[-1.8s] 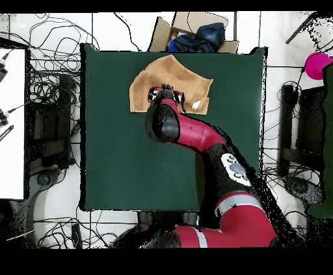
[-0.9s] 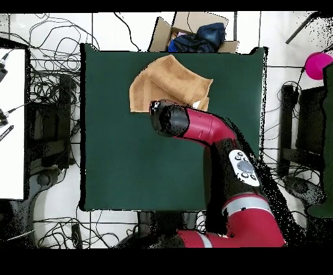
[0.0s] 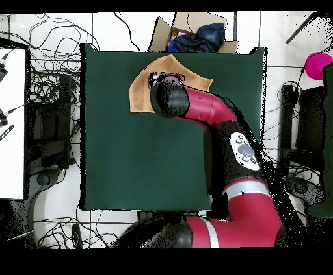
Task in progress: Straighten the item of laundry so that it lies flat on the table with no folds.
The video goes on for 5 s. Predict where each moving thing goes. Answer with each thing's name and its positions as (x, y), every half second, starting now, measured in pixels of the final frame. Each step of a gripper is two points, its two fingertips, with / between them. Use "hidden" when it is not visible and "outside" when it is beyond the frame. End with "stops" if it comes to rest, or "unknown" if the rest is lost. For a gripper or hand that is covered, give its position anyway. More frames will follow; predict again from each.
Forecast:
gripper: (163, 73)/(163, 73) (151, 72)/(151, 72) (146, 76)/(146, 76) (148, 74)/(148, 74) (148, 73)/(148, 73) (148, 70)/(148, 70) (151, 63)/(151, 63) (154, 71)/(154, 71) (153, 83)/(153, 83) (155, 88)/(155, 88) (158, 93)/(158, 93)

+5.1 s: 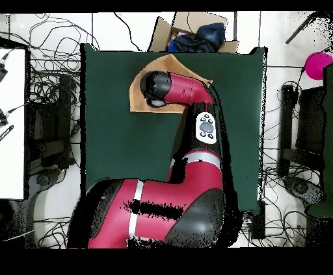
gripper: (157, 91)/(157, 91) (158, 97)/(158, 97) (158, 95)/(158, 95) (158, 95)/(158, 95) (158, 95)/(158, 95) (158, 103)/(158, 103) (159, 115)/(159, 115) (158, 121)/(158, 121) (161, 109)/(161, 109) (166, 91)/(166, 91) (163, 101)/(163, 101)

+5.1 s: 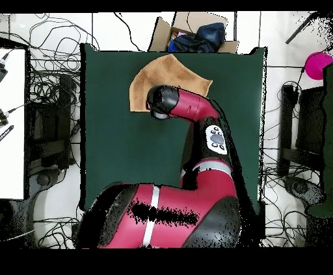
tan towel: (169, 88) (169, 88) (169, 88) (169, 88) (169, 88) (169, 88) (168, 90) (163, 99) (161, 106) (161, 108) (161, 111)
gripper: (159, 106)/(159, 106) (155, 103)/(155, 103) (154, 102)/(154, 102) (154, 103)/(154, 103) (154, 105)/(154, 105) (154, 105)/(154, 105) (153, 107)/(153, 107) (149, 120)/(149, 120) (146, 132)/(146, 132) (146, 134)/(146, 134) (146, 142)/(146, 142)

